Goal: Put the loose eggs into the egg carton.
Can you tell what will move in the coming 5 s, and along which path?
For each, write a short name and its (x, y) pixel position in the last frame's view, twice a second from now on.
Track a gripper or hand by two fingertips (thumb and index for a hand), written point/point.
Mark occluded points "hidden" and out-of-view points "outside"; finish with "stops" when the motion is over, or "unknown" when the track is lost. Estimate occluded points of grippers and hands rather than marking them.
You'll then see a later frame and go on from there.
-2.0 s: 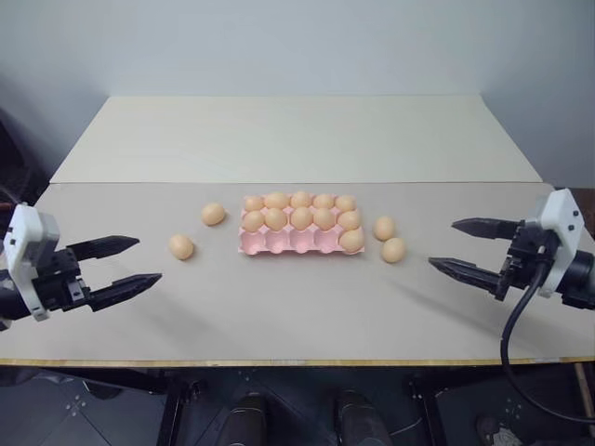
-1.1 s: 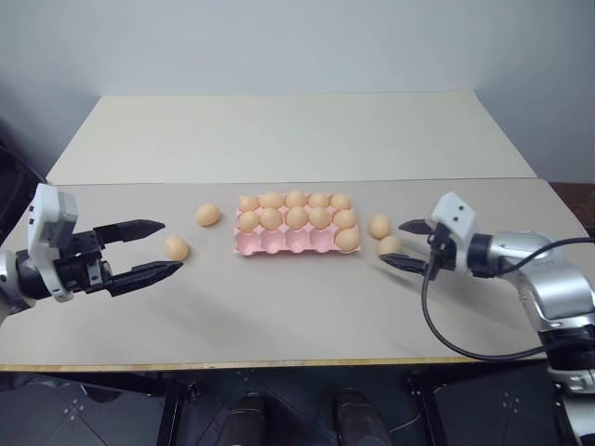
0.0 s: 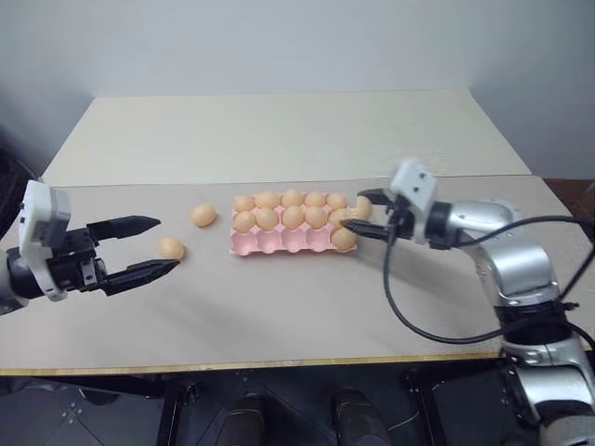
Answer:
brown egg: (355, 216) (324, 234) (324, 238) (320, 238) (322, 238) (318, 238) hidden (316, 237) (318, 238) (325, 238) (327, 238)
brown egg: (363, 210) hidden (393, 228) (385, 229) (386, 227) (375, 221) (317, 220) (293, 234) (293, 237) (299, 238) (302, 238)
brown egg: (171, 249) (173, 248) (178, 246) (173, 249) (175, 248) (170, 250) (169, 250) (169, 250) (171, 250) (179, 248) (184, 246)
left gripper: (180, 261)/(161, 221) (177, 261)/(157, 222) (167, 255)/(147, 218) (165, 257)/(144, 220) (168, 258)/(149, 221) (167, 255)/(146, 218) (168, 257)/(147, 220) (164, 261)/(142, 225) (157, 268)/(132, 236) (182, 240)/(147, 230) (199, 235)/(169, 233)
right gripper: (340, 222)/(357, 193) (304, 239)/(324, 207) (379, 237)/(401, 198) (408, 247)/(430, 212) (360, 229)/(383, 205) (356, 228)/(377, 210) (300, 232)/(319, 210) (303, 242)/(324, 209) (374, 249)/(395, 212) (386, 245)/(409, 208) (384, 242)/(408, 205)

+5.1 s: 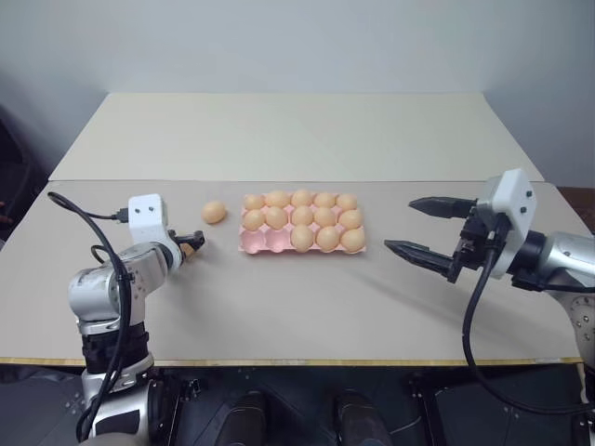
brown egg: (184, 246) (171, 228) (255, 219) (275, 238) (273, 240) (277, 240) (278, 240) (278, 239) (277, 239) (275, 240) (272, 240)
brown egg: (214, 213) (213, 213) hidden (211, 212) (210, 214) (214, 212) (216, 211) (213, 212) (211, 210) (211, 200) (243, 232)
left gripper: (202, 235)/(173, 234) (184, 226)/(159, 224) (274, 222)/(251, 206) (286, 228)/(262, 203) (208, 214)/(180, 183) (177, 243)/(148, 215) (220, 205)/(189, 190) (241, 204)/(212, 194) (233, 208)/(207, 198) (232, 202)/(210, 189) (263, 234)/(248, 214)
right gripper: (384, 242)/(407, 204) (386, 233)/(413, 198) (385, 233)/(414, 199) (383, 234)/(414, 201) (383, 231)/(413, 199) (384, 225)/(412, 193) (385, 216)/(415, 184) (384, 210)/(417, 177) (386, 203)/(420, 171) (387, 205)/(422, 174) (386, 207)/(421, 176)
human hand: outside (2, 204)/(10, 221) (9, 202)/(15, 217) (2, 210)/(8, 216) outside outside (18, 180)/(28, 198) (18, 181)/(22, 199) (18, 180)/(23, 199) (15, 182)/(20, 199) (11, 185)/(15, 203)

